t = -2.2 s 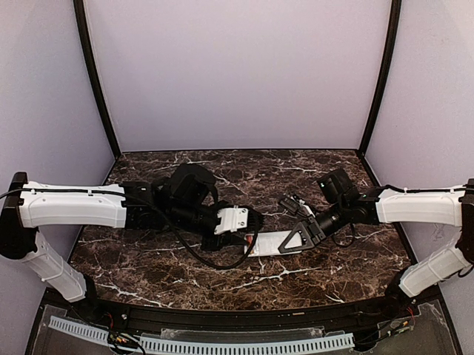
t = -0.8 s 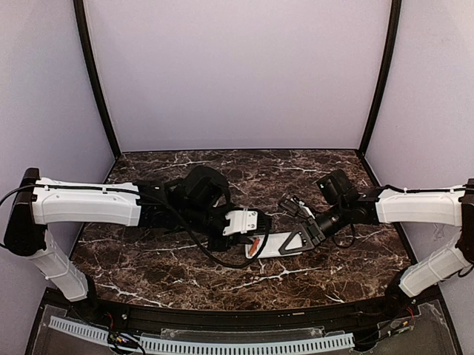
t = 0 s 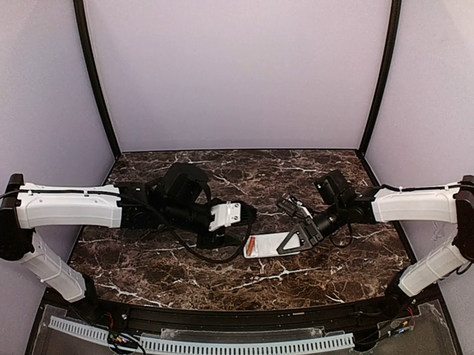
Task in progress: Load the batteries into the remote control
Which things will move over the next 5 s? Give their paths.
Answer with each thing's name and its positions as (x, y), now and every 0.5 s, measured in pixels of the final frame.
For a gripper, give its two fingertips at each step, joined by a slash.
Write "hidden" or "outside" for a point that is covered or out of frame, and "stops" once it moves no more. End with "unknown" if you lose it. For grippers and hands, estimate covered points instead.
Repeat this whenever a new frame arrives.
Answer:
white remote control: (273, 245) (272, 242) (272, 243) (273, 245) (273, 245) (274, 240) (274, 227) (272, 218) (271, 216) (270, 214) (269, 212)
orange battery: (250, 246) (249, 243) (249, 245) (250, 248) (250, 248) (250, 241) (250, 226) (249, 214) (248, 212) (248, 209) (247, 208)
robot's left gripper: (244, 226)/(243, 244) (255, 233)/(253, 247) (254, 236)/(253, 243) (250, 239)/(250, 243) (249, 237)/(248, 245) (232, 201)/(240, 224) (222, 202)/(240, 210) (228, 212)/(243, 201) (230, 217)/(244, 204) (238, 215)/(249, 200) (241, 211)/(249, 197)
robot's right gripper: (279, 252)/(279, 252) (278, 250)/(278, 250) (278, 251)/(278, 251) (279, 253)/(279, 253) (279, 253)/(279, 253) (279, 249)/(280, 249) (277, 235)/(278, 234) (274, 224)/(275, 224) (273, 223)/(274, 223) stops

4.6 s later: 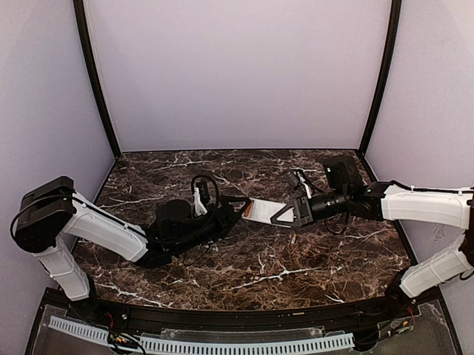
white remote control: (270, 213) (269, 212) (268, 213) (268, 213) (269, 215) (269, 218) (271, 221) (274, 225) stops
orange battery: (248, 209) (247, 208) (247, 209) (246, 209) (245, 212) (245, 214) (246, 218) (248, 223) stops
robot's left gripper: (239, 215)/(249, 200) (241, 211)/(249, 197) (244, 211)/(250, 198) (245, 210)/(249, 201) (243, 207)/(246, 200) (238, 200)/(246, 189) (236, 183)/(247, 188) (241, 209)/(248, 214) (245, 214)/(250, 218) (246, 213)/(249, 215) (241, 211)/(250, 218)
robot's right gripper: (272, 221)/(274, 221) (271, 221)/(273, 221) (270, 222)/(272, 222) (270, 222)/(272, 222) (270, 223)/(272, 223) (271, 225)/(272, 225) (278, 229)/(278, 228) (280, 234)/(280, 233) stops

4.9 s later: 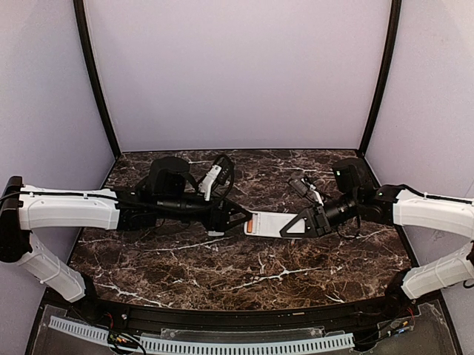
white remote control: (276, 225) (277, 223) (278, 222) (293, 207) (319, 192) (334, 191) (335, 191) (334, 192) (333, 194) (310, 212) (294, 216)
orange battery: (250, 223) (251, 221) (253, 218) (271, 201) (301, 184) (319, 181) (319, 181) (319, 182) (316, 185) (291, 204) (274, 209)
orange battery: (293, 239) (293, 239) (293, 239) (293, 239) (293, 239) hidden hidden hidden hidden (259, 209) (264, 210)
robot's left gripper: (241, 210)/(251, 217) (242, 211)/(253, 218) (244, 215)/(254, 221) (237, 202)/(257, 213) (251, 199)/(271, 211) (278, 230)/(295, 242) (288, 236)/(301, 245) (282, 239)/(284, 241) (265, 244)/(267, 245) (255, 212)/(257, 214) (259, 215)/(261, 216)
robot's right gripper: (281, 234)/(281, 233) (282, 232)/(282, 231) (283, 230)/(283, 229) (292, 218)/(293, 218) (322, 200)/(324, 201) (337, 198)/(338, 200) (337, 198)/(338, 200) (336, 199)/(338, 200) (335, 202)/(336, 204) (312, 221)/(313, 222) (297, 225)/(297, 226)

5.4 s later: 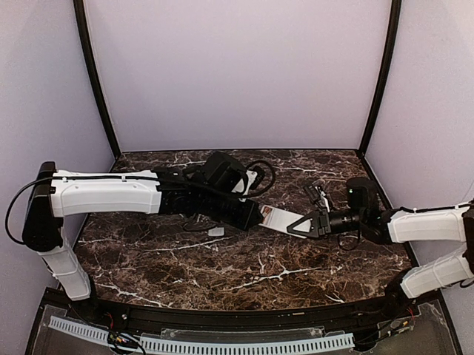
white remote control: (285, 221) (282, 220) (281, 223) (281, 227) (281, 229) (278, 233) (275, 237) (275, 239) stops
orange battery: (264, 214) (261, 214) (260, 217) (260, 221) (259, 225) (254, 230) (249, 236) (247, 240) stops
orange battery: (264, 214) (264, 214) (263, 217) (263, 220) (262, 225) (258, 231) (253, 237) (252, 240) stops
robot's left gripper: (259, 219)/(261, 220) (259, 220)/(262, 221) (256, 218)/(263, 220) (252, 214)/(268, 220) (231, 195)/(255, 215) (241, 206)/(247, 240) (249, 221)/(251, 253) (253, 226)/(254, 253) (255, 229)/(256, 250) (255, 234)/(256, 249) (255, 235)/(256, 249)
robot's right gripper: (288, 230)/(289, 231) (284, 229)/(285, 230) (283, 231)/(283, 233) (284, 234)/(284, 236) (286, 237)/(286, 239) (286, 239)/(285, 240) (282, 246)/(281, 248) stops

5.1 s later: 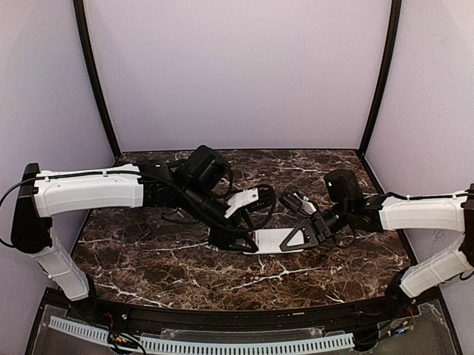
white remote control: (275, 240) (275, 238) (276, 236) (276, 236) (277, 230) (279, 226) (281, 221) stops
orange battery: (248, 241) (249, 238) (249, 236) (249, 235) (251, 229) (253, 223) (254, 217) stops
orange battery: (252, 241) (253, 238) (254, 236) (254, 235) (255, 229) (257, 223) (259, 218) stops
robot's left gripper: (255, 235)/(256, 249) (256, 232)/(258, 245) (258, 237)/(259, 241) (257, 233)/(258, 238) (255, 222)/(260, 233) (254, 219)/(259, 226) (257, 220)/(260, 222) (261, 218)/(262, 219) (261, 218)/(262, 219) (254, 213)/(259, 219) (250, 210)/(257, 218)
robot's right gripper: (281, 249)/(280, 250) (283, 247)/(282, 247) (284, 246)/(283, 246) (284, 245)/(282, 245) (284, 239)/(283, 240) (287, 234)/(285, 234) (288, 231)/(286, 230) stops

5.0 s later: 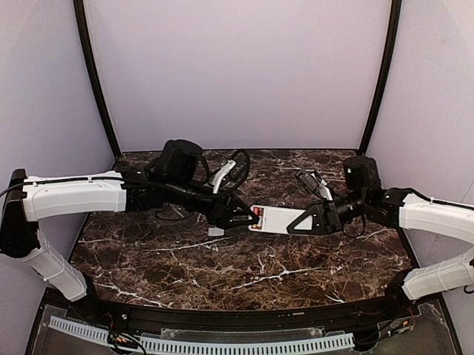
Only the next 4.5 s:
white remote control: (281, 220) (281, 231) (274, 233) (274, 231) (276, 224) (277, 220) (275, 224) (276, 223) (295, 211) (298, 216)
orange battery: (255, 217) (254, 231) (248, 234) (248, 235) (249, 230) (251, 227) (249, 230) (251, 228) (271, 211) (274, 216)
orange battery: (259, 218) (258, 231) (253, 234) (251, 235) (253, 229) (255, 226) (253, 229) (255, 227) (276, 211) (278, 216)
robot's left gripper: (249, 210)/(256, 218) (238, 194)/(246, 222) (255, 212)/(256, 253) (255, 223)/(255, 246) (254, 216)/(259, 239) (255, 213)/(262, 236) (256, 219)/(261, 242) (248, 208)/(254, 241) (216, 217)/(223, 237) (215, 234)/(218, 245)
robot's right gripper: (288, 231)/(287, 230) (288, 240)/(287, 240) (282, 242)/(281, 242) (279, 242)/(278, 242) (286, 225)/(283, 228) (285, 218)/(283, 220) (282, 226)/(281, 228) (282, 226)/(282, 227) (303, 214)/(302, 215) (304, 220)/(304, 221)

